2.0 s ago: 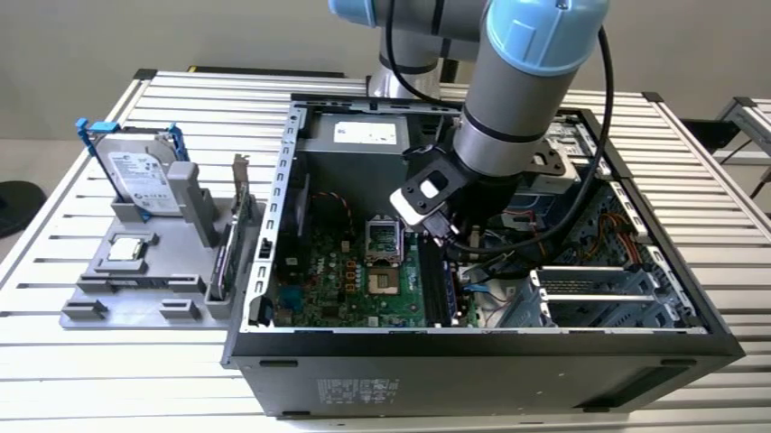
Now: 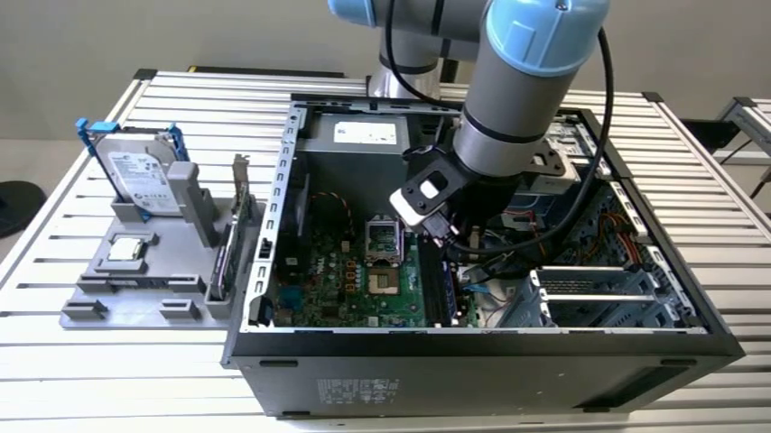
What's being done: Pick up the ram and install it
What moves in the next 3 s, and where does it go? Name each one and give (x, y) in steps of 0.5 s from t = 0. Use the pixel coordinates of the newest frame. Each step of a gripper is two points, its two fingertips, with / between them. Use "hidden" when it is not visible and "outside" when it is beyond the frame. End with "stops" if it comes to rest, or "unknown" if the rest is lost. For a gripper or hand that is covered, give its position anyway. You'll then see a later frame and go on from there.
gripper: (449, 257)/(449, 257) (449, 257)/(449, 257) (449, 257)/(449, 257) (449, 255)/(449, 255) (452, 245)/(452, 245) (456, 234)/(456, 234) (458, 227)/(458, 227)

